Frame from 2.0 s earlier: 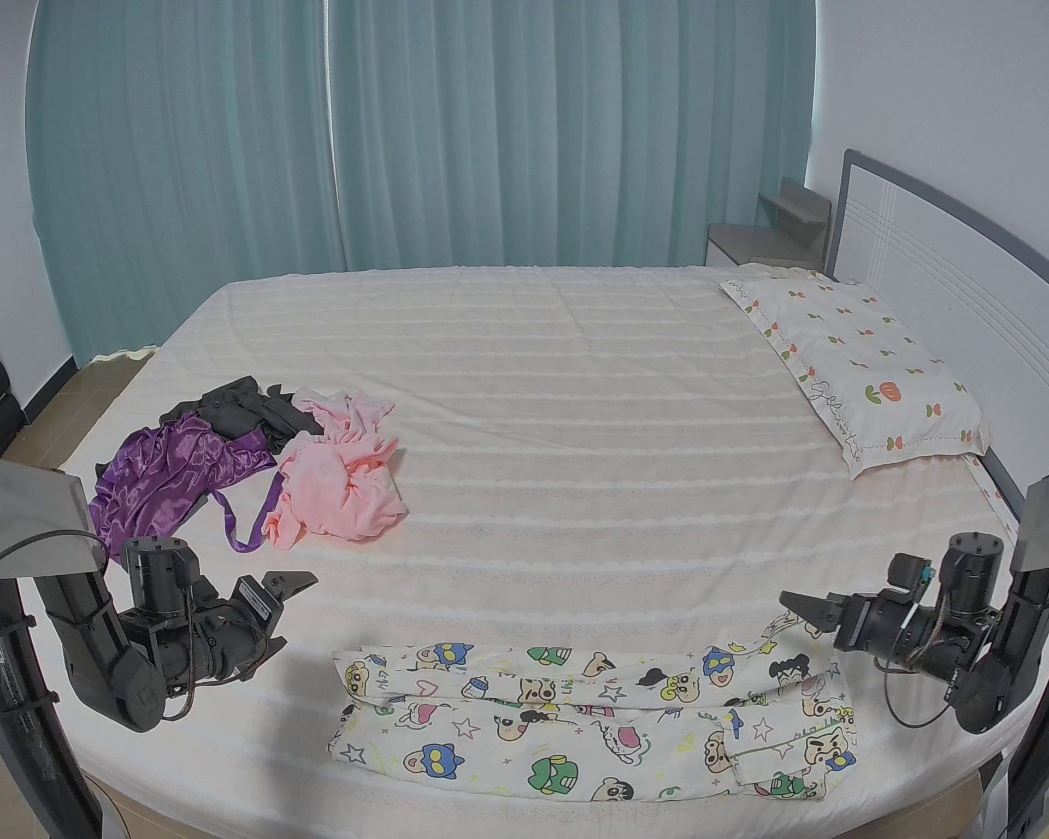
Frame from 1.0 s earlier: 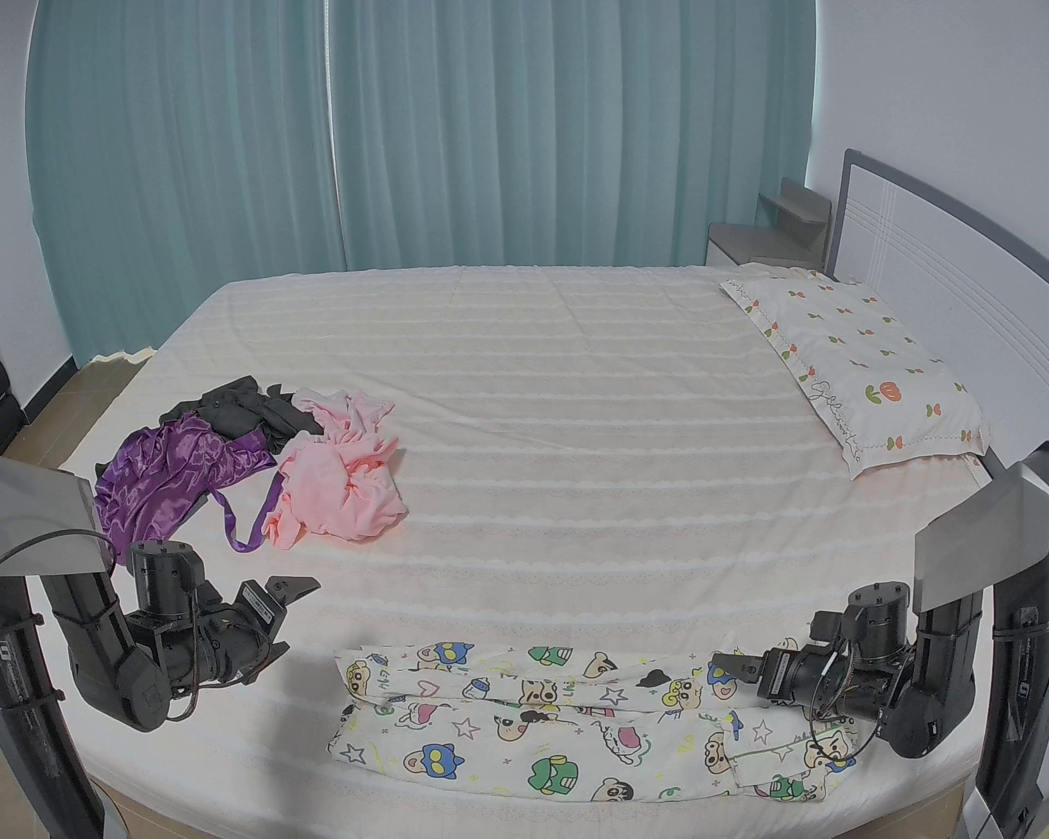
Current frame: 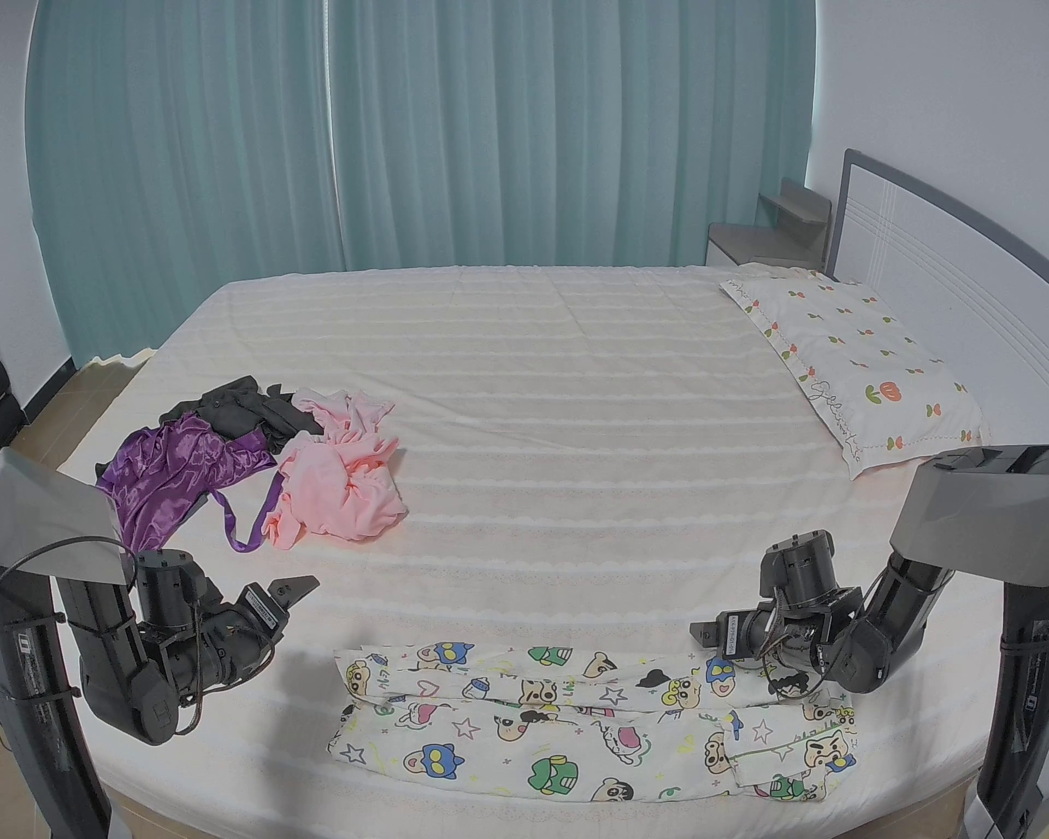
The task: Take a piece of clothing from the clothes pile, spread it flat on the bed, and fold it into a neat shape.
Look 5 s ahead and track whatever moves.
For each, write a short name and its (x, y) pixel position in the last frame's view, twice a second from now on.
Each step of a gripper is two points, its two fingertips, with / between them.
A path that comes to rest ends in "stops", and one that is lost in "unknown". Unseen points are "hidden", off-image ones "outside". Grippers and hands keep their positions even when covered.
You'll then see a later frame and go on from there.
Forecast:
robot's left gripper: (280, 635)/(315, 586) (283, 642)/(317, 593) (284, 644)/(318, 595) (284, 645)/(319, 596) (284, 645)/(319, 596) (284, 646)/(319, 597) (286, 648)/(321, 600) (312, 652)/(352, 607) (345, 670)/(399, 639) (347, 668)/(402, 648) (361, 642)/(363, 641)
robot's right gripper: (696, 627)/(765, 621) (691, 649)/(757, 639) (719, 648)/(722, 647) (708, 661)/(711, 660) (683, 674)/(737, 660) (706, 633)/(774, 641) (728, 661)/(793, 675) (758, 625)/(814, 657) (781, 627)/(829, 660) (777, 639)/(825, 668) (778, 640)/(825, 669)

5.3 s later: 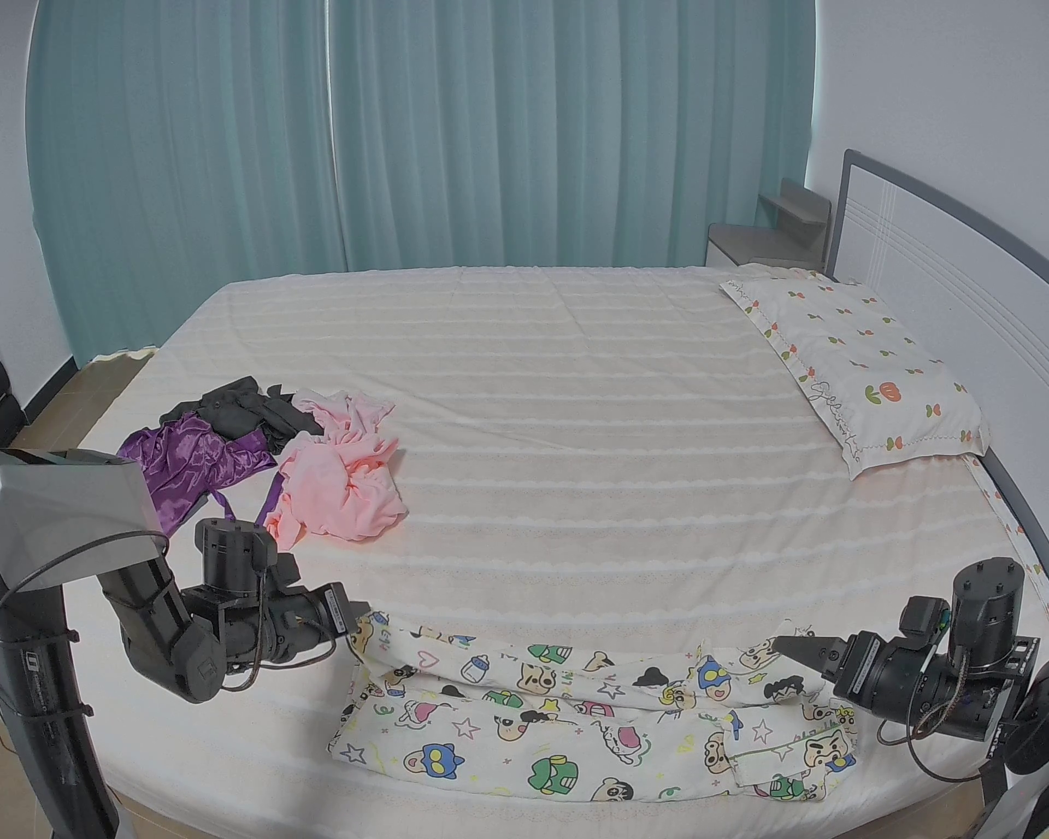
white cartoon-print garment: (593, 714) (589, 712) (595, 716) (601, 720) (601, 721) (601, 721) (601, 721) (601, 721) (572, 715) (535, 707) (498, 700)
robot's left gripper: (366, 597)/(369, 596) (378, 556)/(381, 555) (364, 627)/(367, 627) (353, 704)/(356, 706) (311, 709)/(370, 725) (312, 671)/(368, 661) (356, 694)/(420, 698) (361, 696)/(414, 704) (387, 688)/(393, 689) (331, 653)/(336, 653) (239, 617)/(243, 616)

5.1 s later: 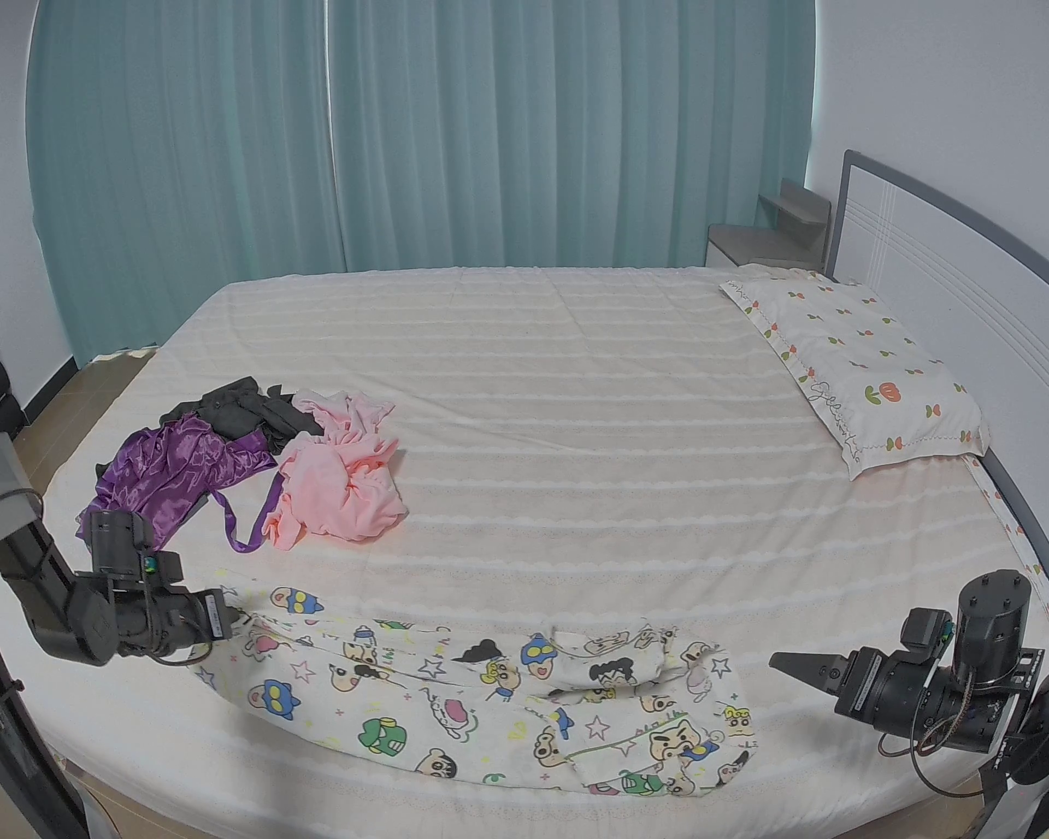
white cartoon-print garment: (490, 698) (412, 683) (383, 675) (425, 679) (452, 684) (456, 687) (461, 678) (464, 658) (502, 655) (545, 656) (564, 661)
robot's left gripper: (217, 613)/(222, 612) (125, 552)/(129, 549) (204, 551)/(209, 550) (388, 561)/(395, 560) (482, 594)/(489, 593) (464, 623)/(557, 599) (425, 650)/(517, 612) (389, 643)/(460, 586) (374, 632)/(435, 569) (369, 635)/(426, 570) (371, 648)/(427, 585)
robot's right gripper: (776, 658)/(824, 682) (777, 657)/(825, 681) (780, 653)/(827, 678) (782, 651)/(828, 676) (782, 651)/(828, 676) (782, 651)/(828, 676) (781, 653)/(827, 677) (778, 659)/(825, 683) (744, 637)/(798, 661) (692, 641)/(750, 664) (682, 678)/(741, 696)

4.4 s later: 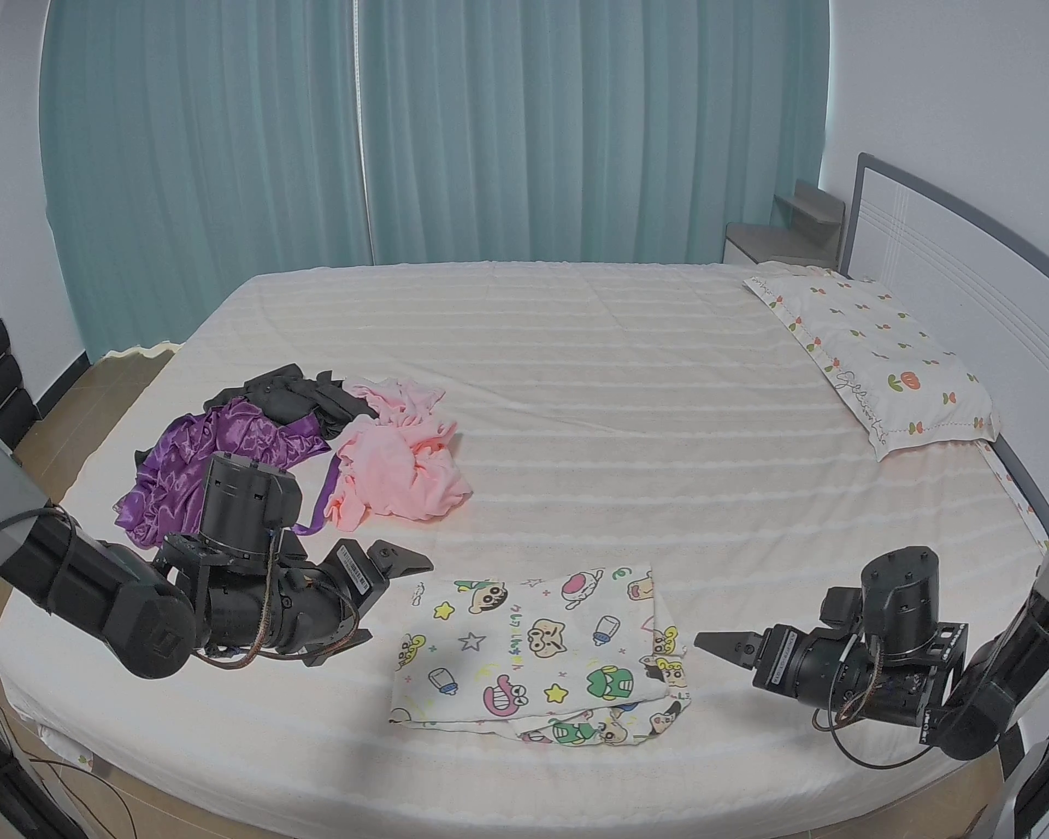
white cartoon-print garment: (541, 655) (560, 660) (579, 665) (588, 668) stops
robot's left gripper: (369, 633)/(426, 568) (371, 645)/(426, 581) (373, 652)/(430, 590) (377, 654)/(433, 593) (377, 660)/(433, 601) (377, 664)/(433, 605) (377, 664)/(433, 606) (377, 665)/(433, 607) (378, 667)/(435, 609) stops
robot's right gripper: (697, 636)/(755, 660) (683, 671)/(742, 690) (671, 676)/(730, 693) (666, 670)/(724, 684) (701, 691)/(704, 691) (727, 712)/(730, 711) (735, 724)/(738, 723) (706, 715)/(770, 704) (695, 605)/(754, 611) (676, 591)/(729, 600) (714, 586)/(717, 587)

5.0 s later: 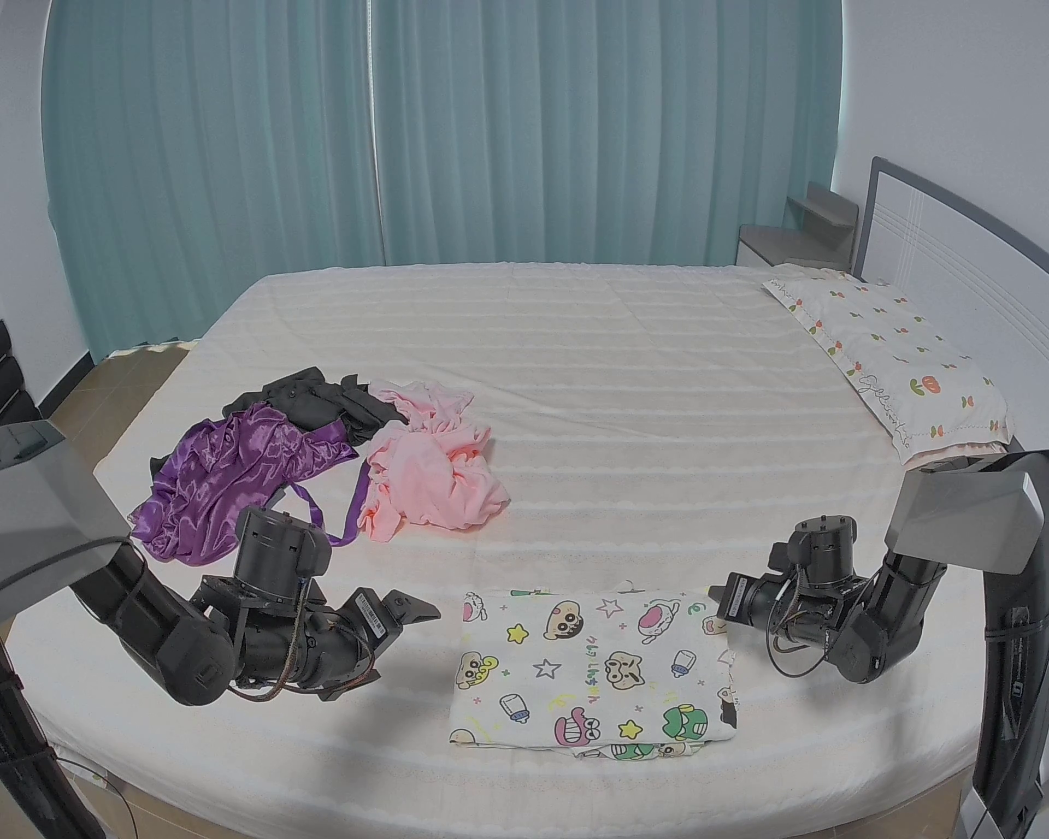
robot's left gripper: (377, 673)/(435, 617) (377, 674)/(434, 618) (377, 674)/(435, 618) (382, 657)/(439, 599) (416, 656)/(489, 626) (463, 656)/(535, 642) (508, 664)/(513, 663) (501, 652)/(507, 651) (493, 650)/(498, 649) (480, 651)/(486, 650) (475, 654)/(481, 653)
robot's right gripper: (714, 586)/(717, 587) (731, 569)/(734, 570) (740, 573)/(742, 574) (725, 577)/(763, 591) (709, 634)/(765, 648) (672, 660)/(730, 667) (683, 670)/(687, 670) (686, 670)/(689, 671) (688, 667)/(692, 668) stops

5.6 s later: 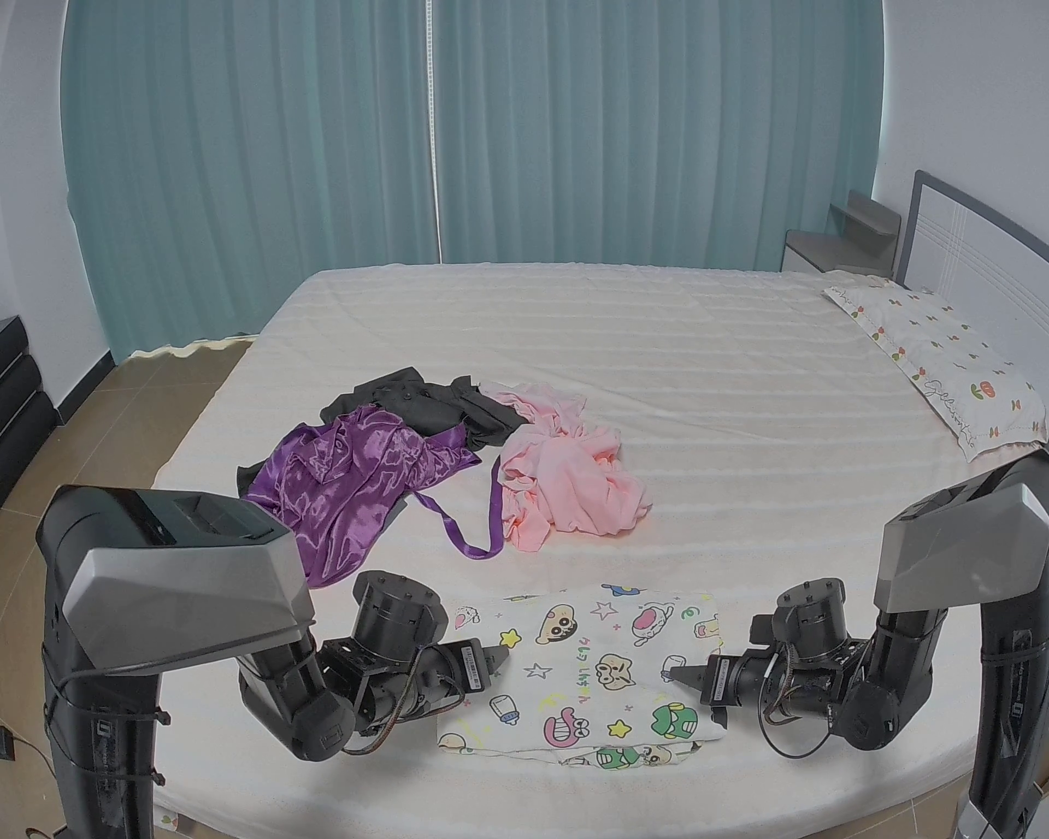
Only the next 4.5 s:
robot's left gripper: (436, 661)/(502, 650) (426, 677)/(493, 651) (412, 678)/(474, 647) (411, 678)/(473, 647) (410, 679)/(472, 649) (411, 679)/(473, 649) (410, 679)/(472, 649) (406, 675)/(468, 644) (403, 674)/(464, 643) (398, 643)/(458, 611)
robot's right gripper: (672, 670)/(716, 672) (679, 699)/(737, 698) (702, 735)/(707, 735) (713, 736)/(716, 736) (725, 762)/(727, 761) (693, 756)/(746, 746) (689, 662)/(747, 664) (688, 610)/(698, 612) (715, 593)/(717, 594) (703, 575)/(758, 595)

